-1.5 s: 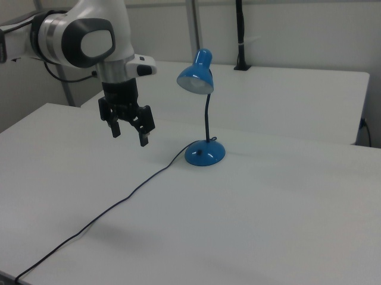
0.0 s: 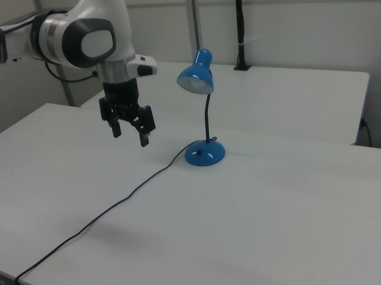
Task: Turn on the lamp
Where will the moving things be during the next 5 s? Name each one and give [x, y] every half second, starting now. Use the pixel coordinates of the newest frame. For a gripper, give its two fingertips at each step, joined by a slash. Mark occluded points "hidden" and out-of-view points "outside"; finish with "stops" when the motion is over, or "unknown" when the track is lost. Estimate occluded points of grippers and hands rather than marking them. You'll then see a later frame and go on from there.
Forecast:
gripper: [144, 145]/[119, 137] [144, 149]/[128, 145] [158, 145]/[158, 145] [186, 149]/[186, 149] [200, 150]/[200, 150] [204, 150]/[204, 150] [199, 153]/[199, 153] [200, 151]/[200, 151] [200, 149]/[200, 149] stops

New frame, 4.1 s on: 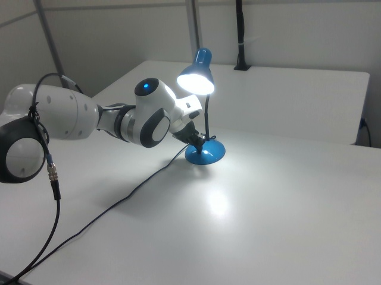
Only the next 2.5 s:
gripper: [201, 149]/[200, 149] [201, 148]/[201, 148] [201, 147]/[201, 147] [200, 146]/[200, 146] [193, 137]/[192, 136] [171, 143]/[152, 137]

